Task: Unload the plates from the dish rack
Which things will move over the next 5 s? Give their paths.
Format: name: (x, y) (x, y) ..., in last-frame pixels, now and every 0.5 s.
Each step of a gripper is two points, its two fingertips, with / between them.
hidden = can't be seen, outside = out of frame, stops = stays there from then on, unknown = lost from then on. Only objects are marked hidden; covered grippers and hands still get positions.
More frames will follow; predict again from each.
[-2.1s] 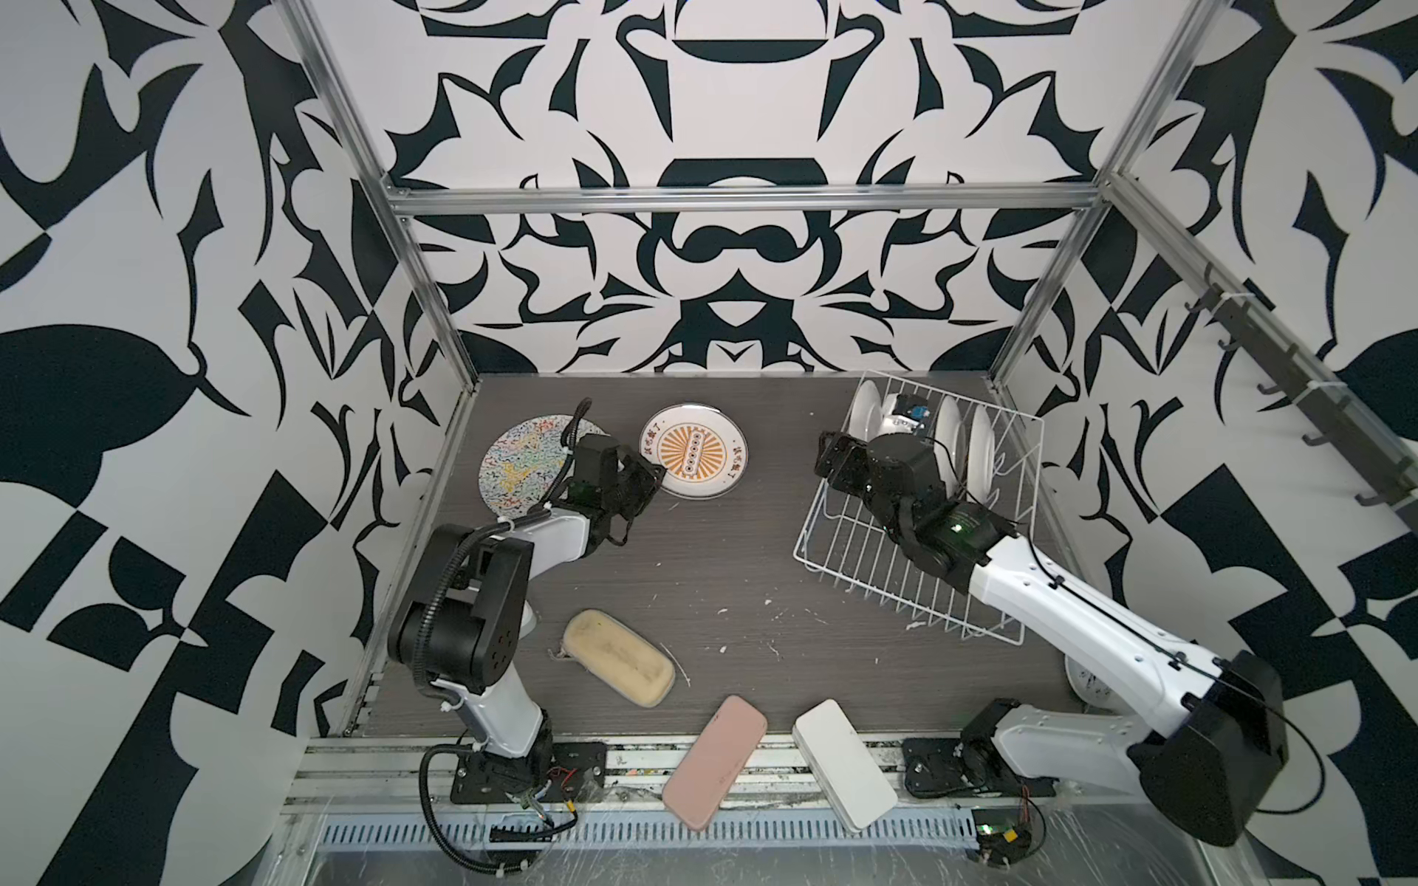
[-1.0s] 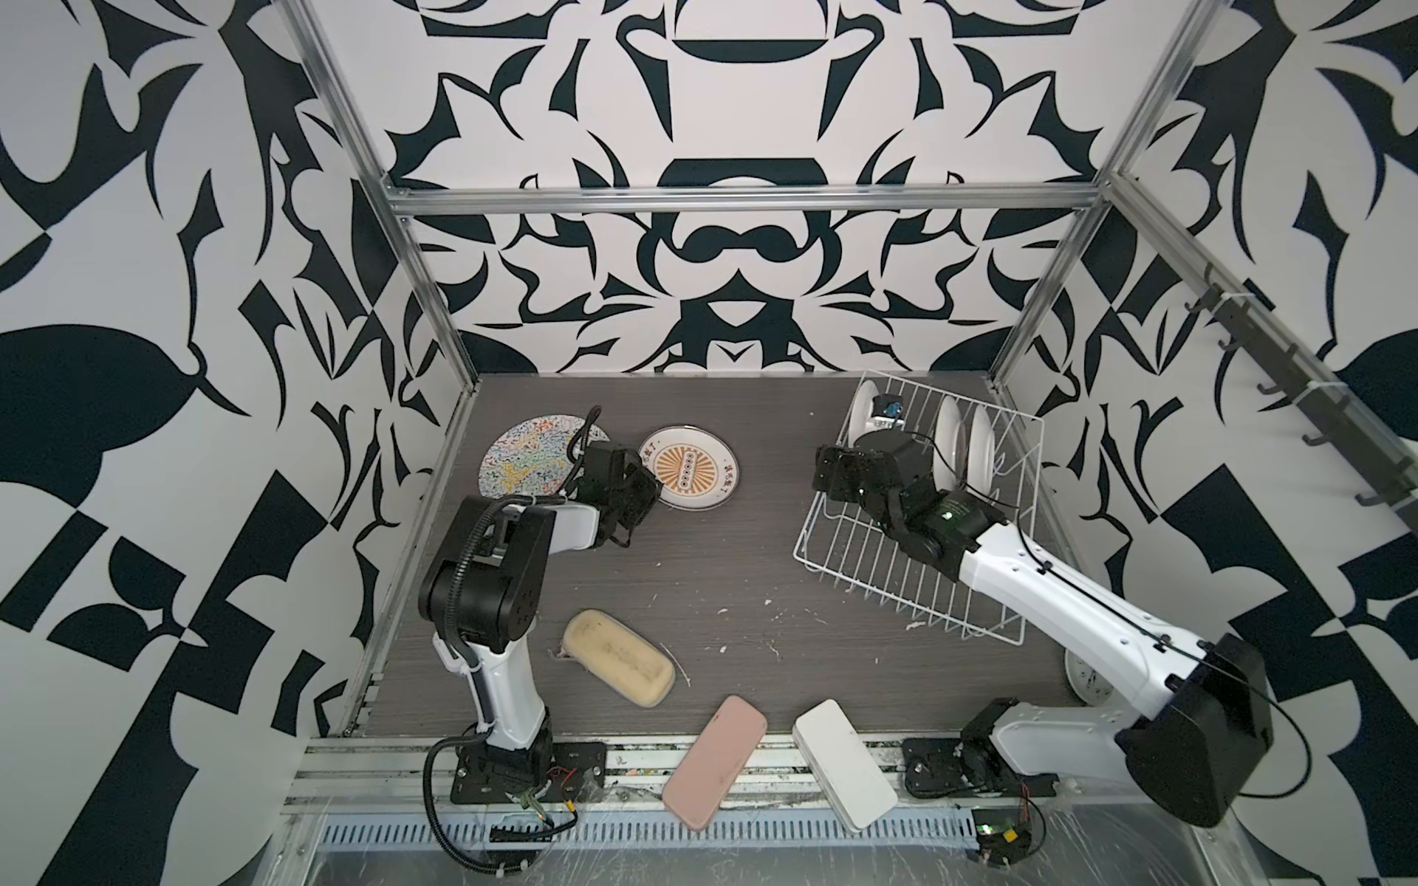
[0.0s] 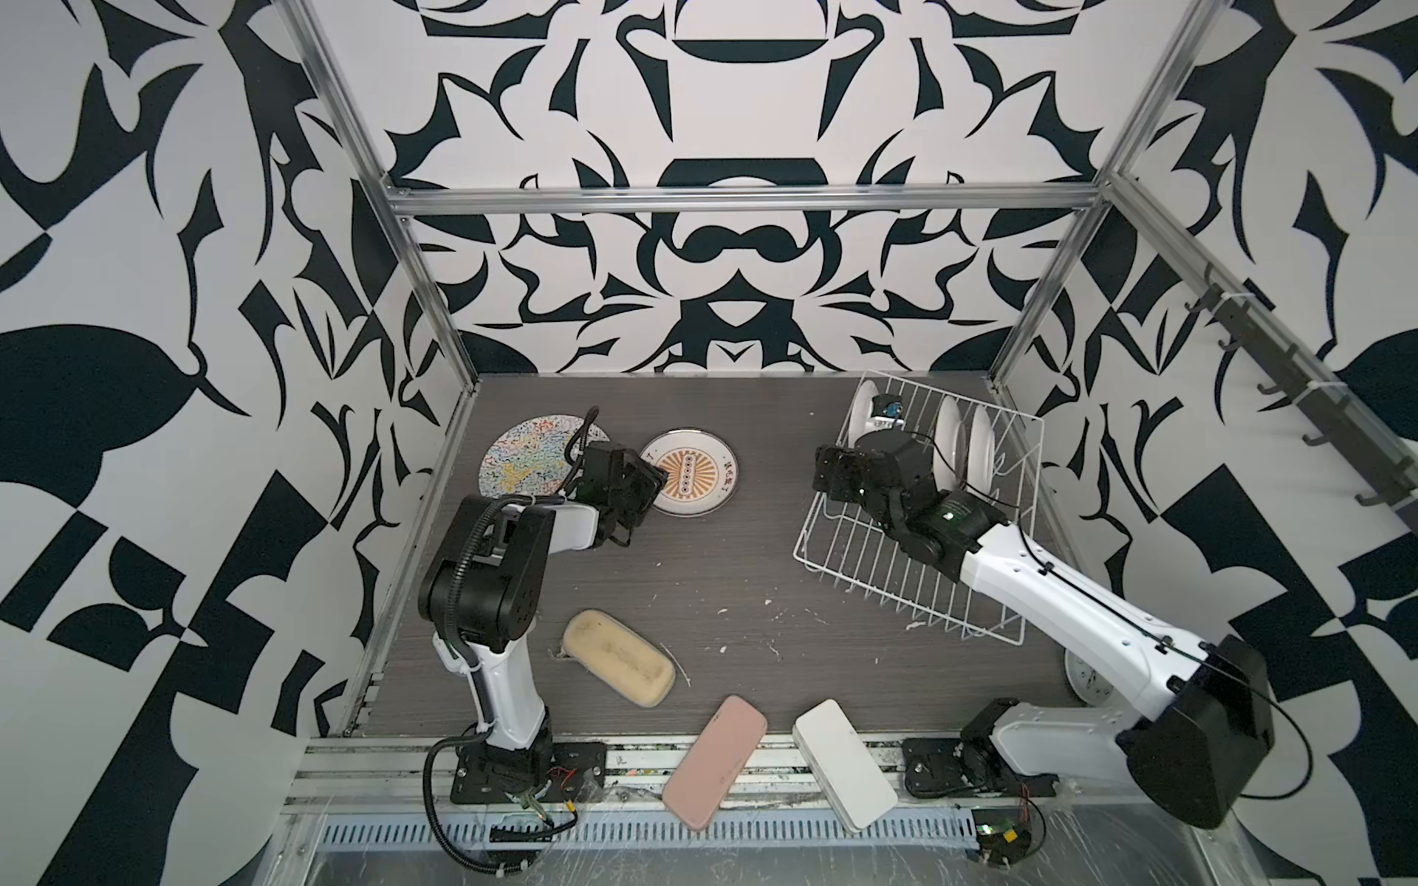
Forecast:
robot's right gripper: (818, 452)/(870, 459) (822, 452)/(874, 458) (853, 452)/(908, 459) (871, 439)/(925, 438) (894, 429)/(936, 427) (919, 424)/(953, 424) (918, 436)/(946, 435) (925, 435)/(948, 433) (931, 432)/(946, 431) (935, 432)/(947, 431) (949, 430)/(951, 430)

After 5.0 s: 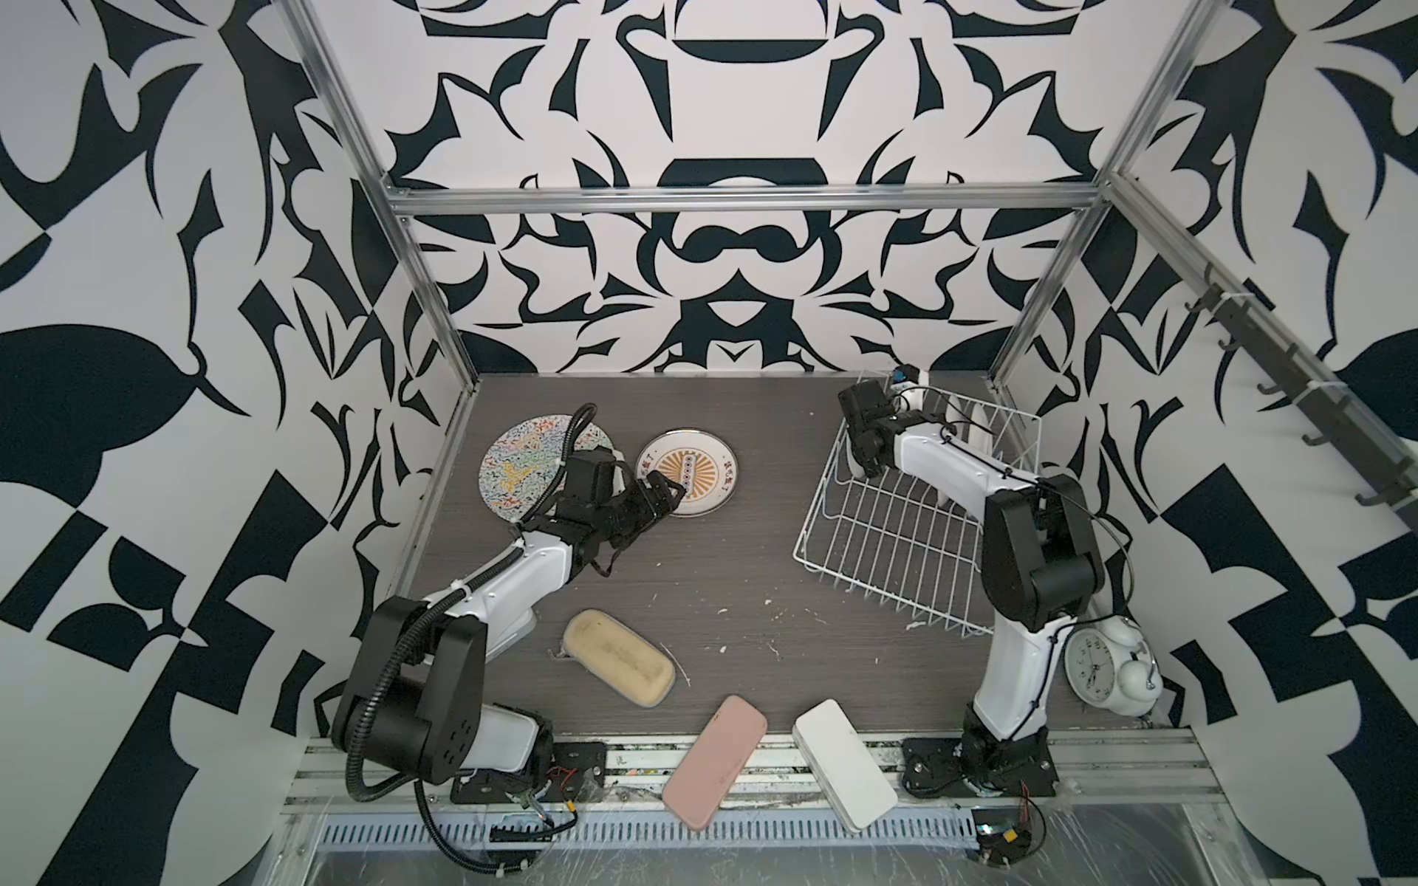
white plate with green rim: (948, 445) (948, 445) (941, 436) (931, 417) (922, 399) (912, 379) (897, 372) (866, 389) (808, 415) (774, 453) (758, 462)
robot's left gripper: (650, 518)/(683, 491) (651, 519)/(685, 491) (651, 519)/(685, 492) (652, 518)/(685, 491) (652, 515)/(686, 488) (653, 514)/(686, 487) (653, 514)/(686, 487) (658, 509)/(688, 480) (662, 501)/(691, 472) (678, 495)/(699, 466) (685, 492)/(701, 468)
robot's right gripper: (949, 430)/(951, 430) (947, 428)/(949, 428) (943, 418)/(945, 417) (944, 399)/(946, 398) (922, 372)/(925, 371) (925, 359)/(927, 358) (932, 362)/(935, 361) (916, 387)/(920, 387) (861, 406)/(864, 406) (823, 459)/(825, 460) (807, 463)/(809, 464)

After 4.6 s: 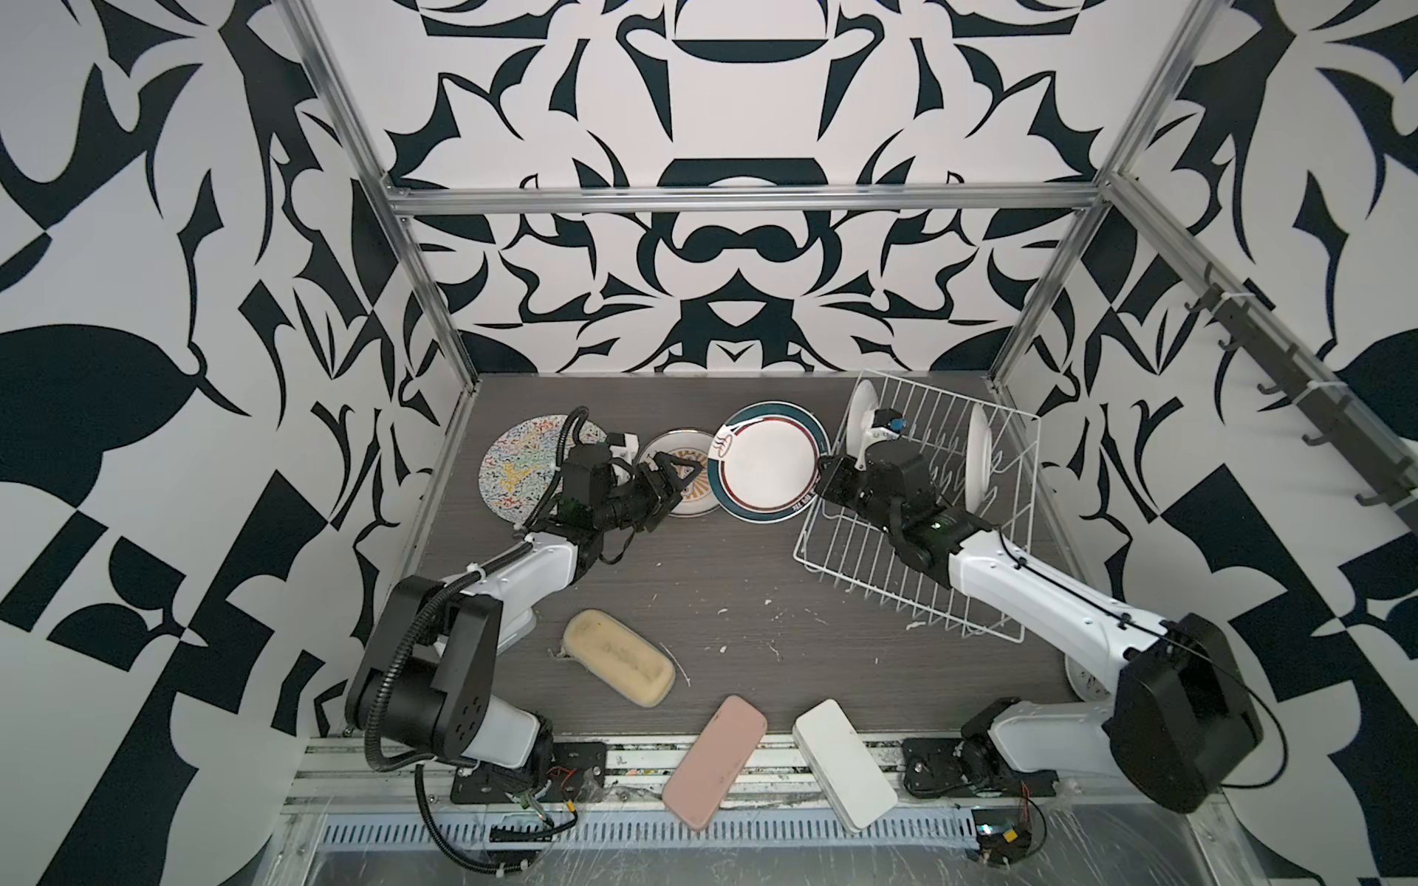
white plate with green rim: (769, 461) (755, 463) (748, 464) (743, 465) (741, 465) (737, 471) (726, 472) (710, 462) (697, 461) stops
robot's left gripper: (680, 495)/(700, 466) (688, 492)/(701, 469) (694, 484)/(701, 471) (697, 481)/(699, 476) (697, 481)/(698, 479) (693, 486)/(694, 484) (682, 487)/(684, 485) (666, 480)/(668, 478) (654, 476)/(656, 474) stops
robot's right gripper: (820, 460)/(822, 461) (805, 464)/(807, 465) (800, 463)/(802, 464) (794, 467)/(796, 468) (792, 463)/(797, 466) (781, 455)/(806, 469) (785, 455)/(811, 469) (787, 448)/(812, 460) (801, 444)/(829, 454) (813, 442)/(843, 452) (821, 444)/(852, 453)

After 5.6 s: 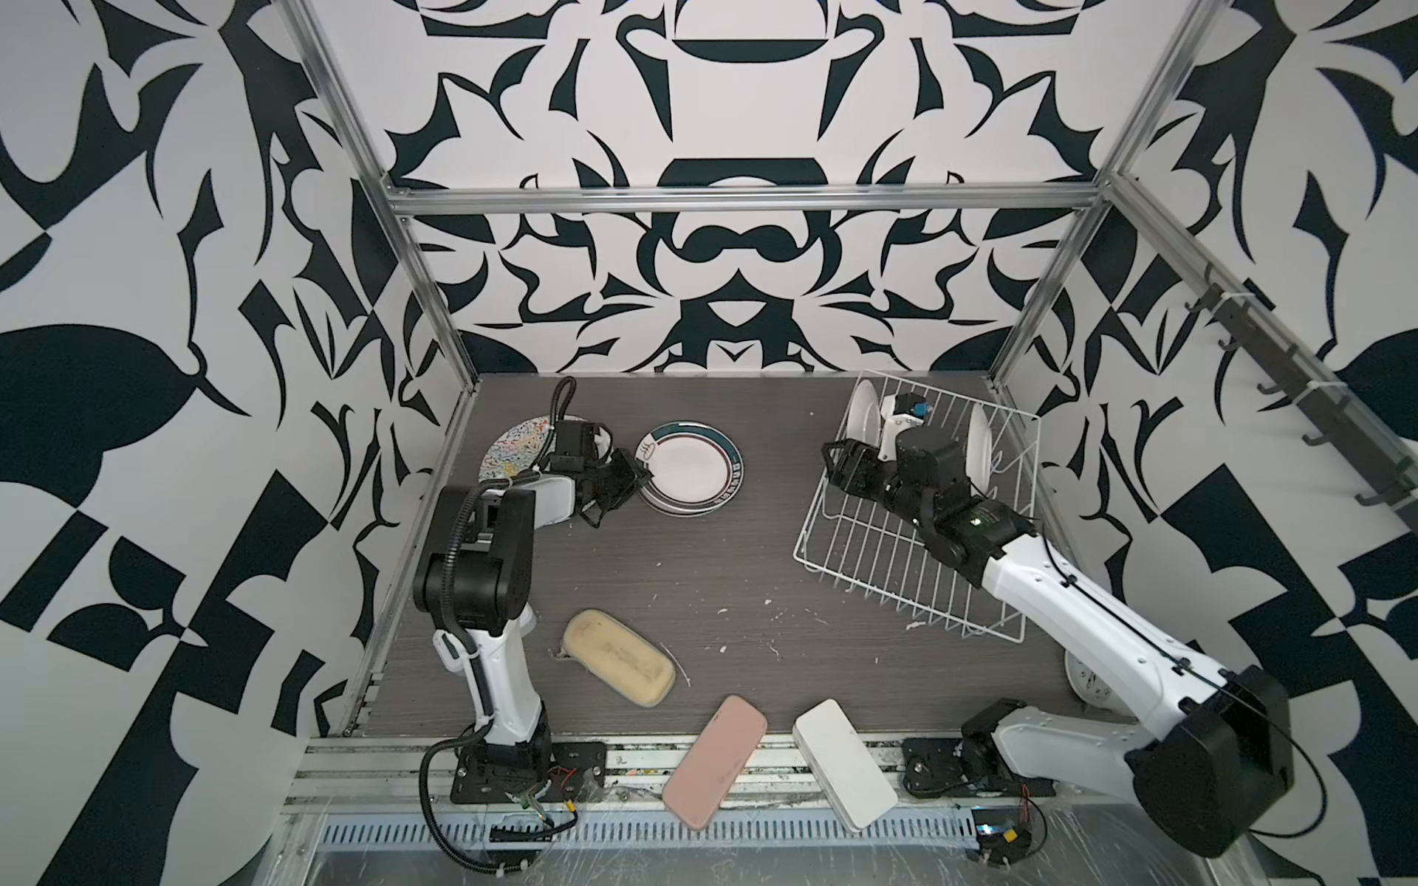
robot's right gripper: (824, 447)/(855, 457) (824, 447)/(856, 457) (824, 448)/(856, 458) (825, 448)/(857, 458) (826, 448)/(858, 458) (831, 450)/(864, 460) (879, 459)/(920, 464) (916, 434)/(942, 430) (937, 423)/(960, 419) (959, 437)/(990, 435) (971, 448)/(995, 449)

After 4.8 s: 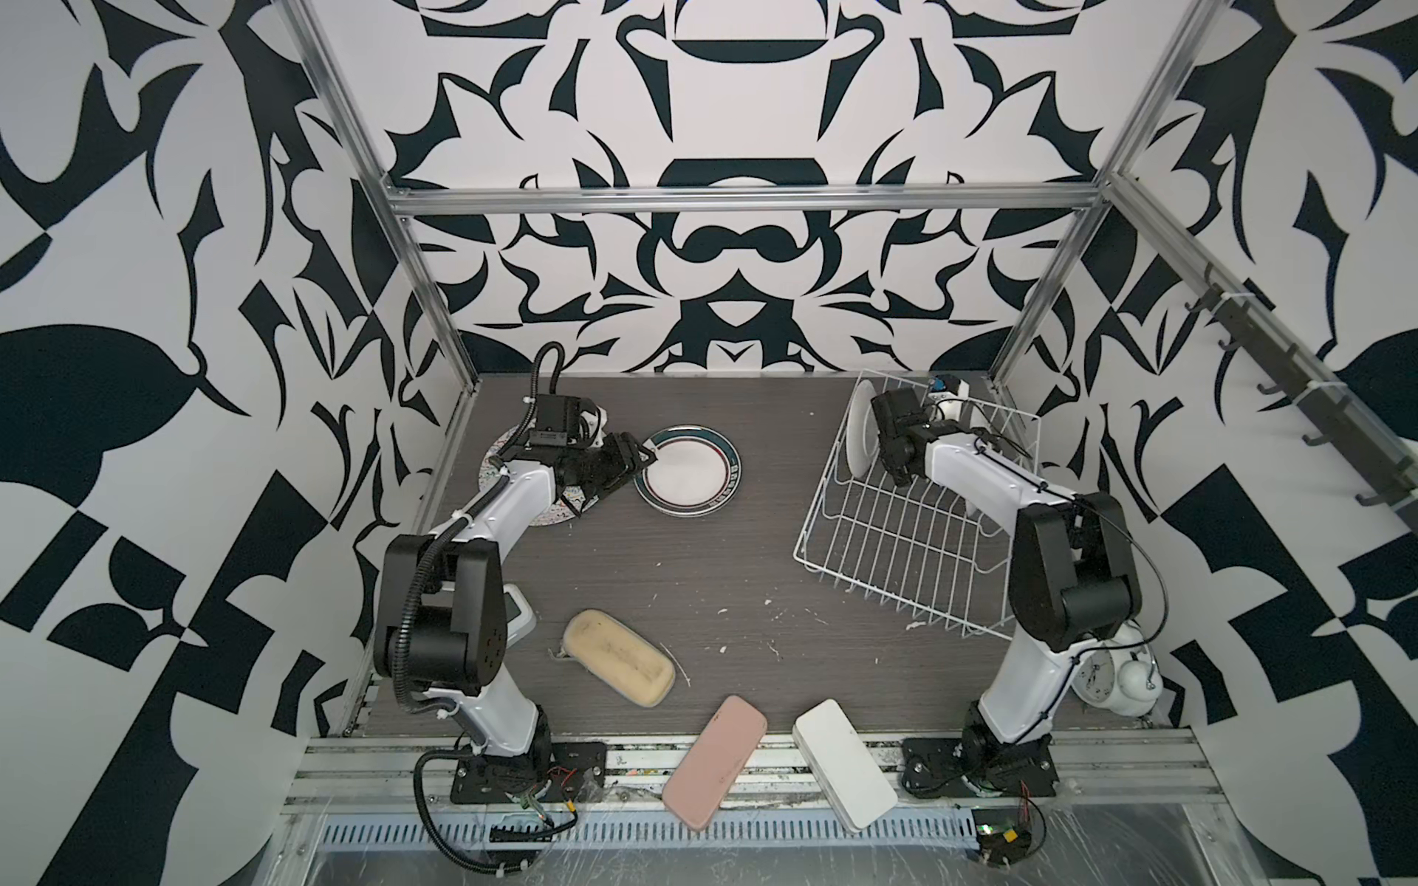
white plate with red characters: (979, 452) (979, 452) (979, 445) (979, 441) (979, 436) (988, 423) (1002, 411) (984, 394) (883, 405) (808, 420) (772, 439)
robot's left gripper: (632, 475)/(654, 457) (632, 475)/(655, 458) (633, 470)/(656, 453) (635, 471)/(657, 454) (635, 472)/(658, 455) (635, 472)/(658, 455) (636, 468)/(659, 451) (647, 492)/(670, 475) (652, 497)/(673, 480) (663, 481)/(678, 464) (670, 483)/(681, 465)
robot's right gripper: (969, 445)/(998, 446) (973, 454)/(986, 455) (984, 455)/(988, 455) (990, 452)/(993, 452) (991, 447)/(994, 447) (1004, 431)/(1007, 431) (1012, 422)/(1016, 422) (1013, 398)/(1017, 398) (917, 405)/(921, 406) (833, 451)/(835, 452) (811, 459)/(814, 460)

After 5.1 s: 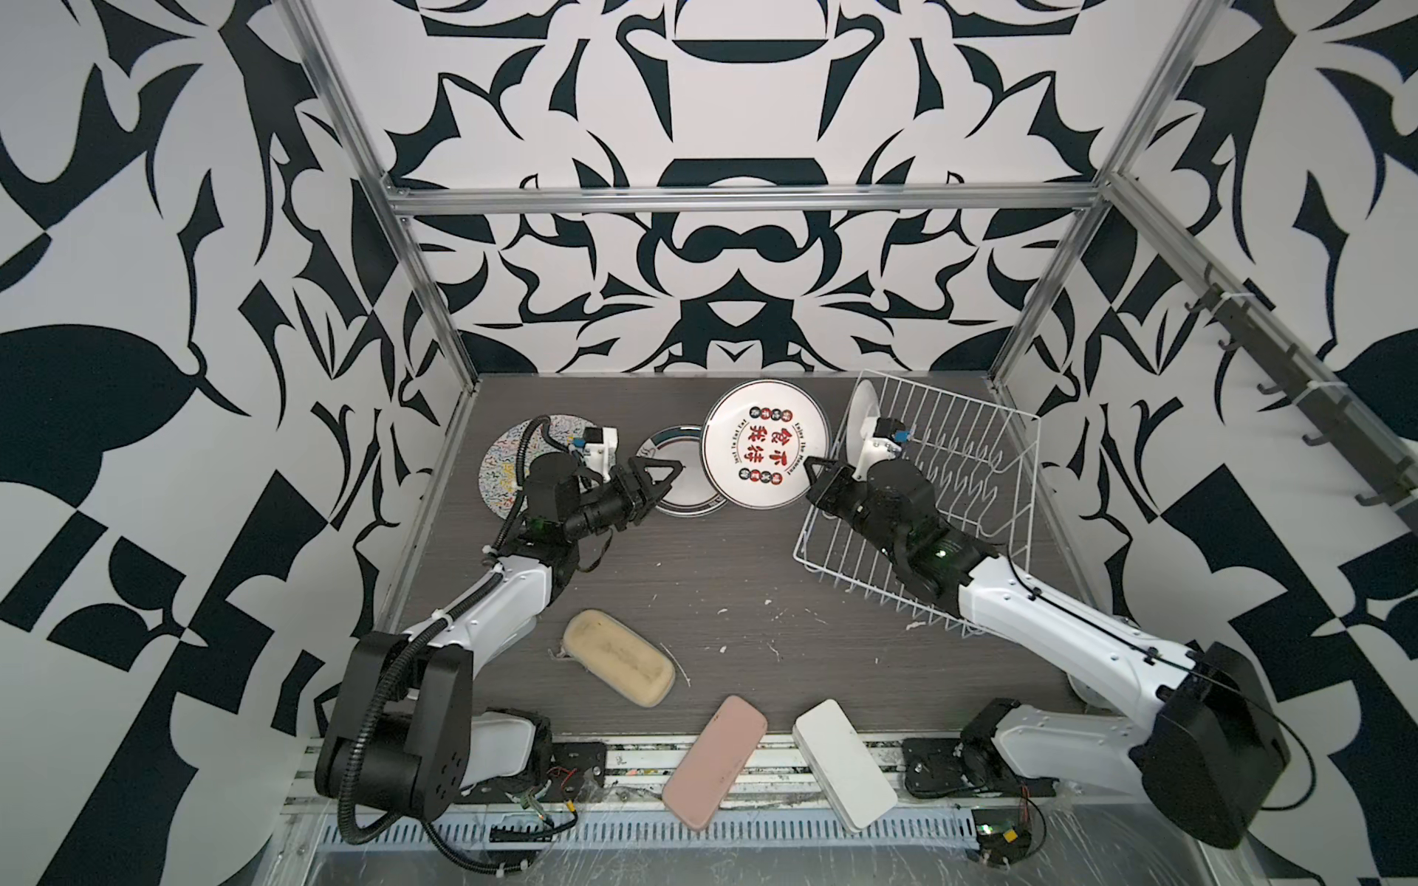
white plate with red characters: (764, 443) (752, 451) (740, 459) (727, 470) (725, 471) (726, 475) (712, 468) (687, 439) (682, 439) (682, 456) (680, 463)
robot's left gripper: (670, 484)/(682, 466) (670, 486)/(682, 469) (676, 490)/(687, 473) (680, 486)/(686, 476) (683, 481)/(687, 474) (685, 482)/(686, 480) (677, 484)/(678, 481) (651, 450)/(652, 447) (647, 447)/(649, 444) (648, 462)/(650, 459) (645, 466)/(647, 464)
robot's right gripper: (807, 461)/(809, 462) (791, 471)/(793, 472) (782, 475)/(784, 476) (771, 485)/(773, 486) (768, 486)/(770, 487) (768, 490)/(770, 491) (777, 481)/(785, 487) (785, 463)/(795, 470) (776, 473)/(788, 480) stops

